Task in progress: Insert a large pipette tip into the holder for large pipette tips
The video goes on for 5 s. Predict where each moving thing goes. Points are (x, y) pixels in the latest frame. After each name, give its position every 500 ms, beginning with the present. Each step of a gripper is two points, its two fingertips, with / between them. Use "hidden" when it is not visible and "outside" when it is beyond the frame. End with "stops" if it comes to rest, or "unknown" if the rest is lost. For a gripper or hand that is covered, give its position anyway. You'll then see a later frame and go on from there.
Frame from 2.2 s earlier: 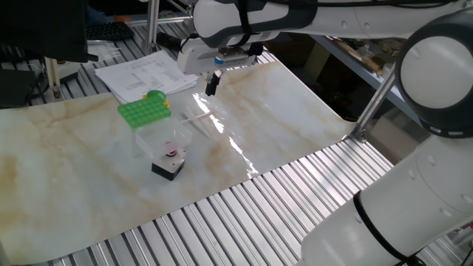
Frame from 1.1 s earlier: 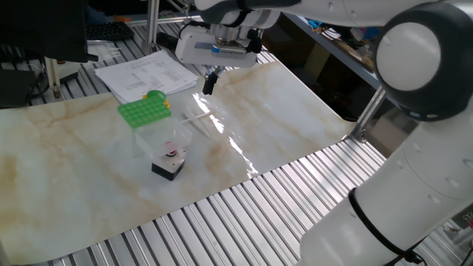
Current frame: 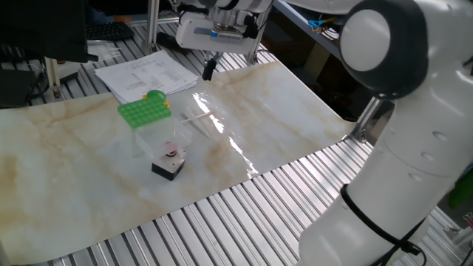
gripper: (207, 80)/(207, 80) (207, 76)/(207, 76) (208, 75)/(208, 75) (209, 76)/(209, 76) (210, 76)/(210, 76) (208, 79)/(208, 79) (206, 85)/(206, 85) (205, 88)/(205, 88) (203, 94)/(203, 94) (199, 96)/(199, 96) (197, 96)/(197, 96)

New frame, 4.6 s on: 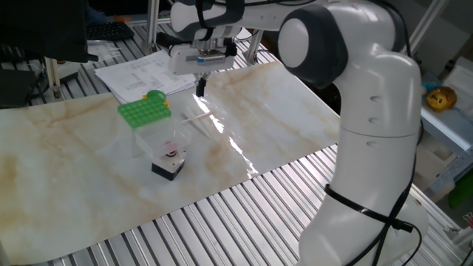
gripper: (200, 96)/(200, 96) (197, 96)/(197, 96) (195, 97)/(195, 97) (194, 97)/(194, 97) (195, 97)/(195, 97) (195, 97)/(195, 97) (195, 98)/(195, 98) (192, 102)/(192, 102) (191, 104)/(191, 104) (190, 106)/(190, 106) (189, 108)/(189, 108)

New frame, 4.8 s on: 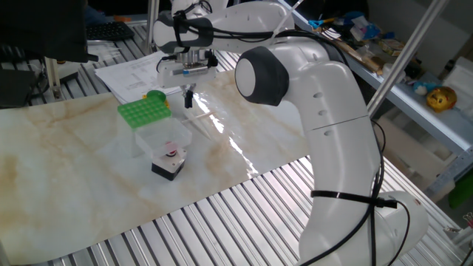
gripper: (189, 108)/(189, 108) (189, 108)/(189, 108) (189, 108)/(189, 108) (189, 108)/(189, 108) (195, 106)/(182, 110) (197, 109)/(177, 114) stops

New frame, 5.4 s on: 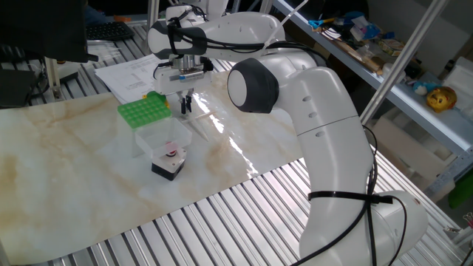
large translucent pipette tip: (196, 125) (196, 125) (196, 124) (198, 119) (199, 113) (200, 107) (199, 101) (198, 92) (197, 86) (195, 82) (193, 78)
gripper: (197, 110)/(177, 116) (197, 110)/(177, 116) (189, 112)/(187, 112) (191, 105)/(189, 105) (193, 102)/(191, 103) (196, 93)/(194, 94) (198, 87)/(196, 87) (199, 81)/(197, 81) (202, 71)/(200, 71) (203, 68)/(201, 67) (202, 64)/(200, 64)

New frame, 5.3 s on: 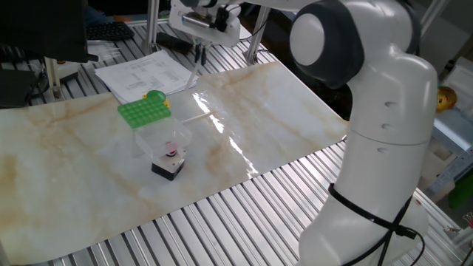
large translucent pipette tip: (192, 76) (188, 75) (181, 75) (172, 74) (169, 75) (167, 76) (166, 77) (166, 78) (166, 81) stops
gripper: (202, 64)/(199, 63) (198, 62)/(196, 61) (188, 61)/(186, 61) (181, 60)/(178, 59) (178, 60)/(176, 59) (178, 59)/(175, 58) (177, 60)/(174, 59) (177, 61)/(174, 60) (177, 63)/(174, 62) stops

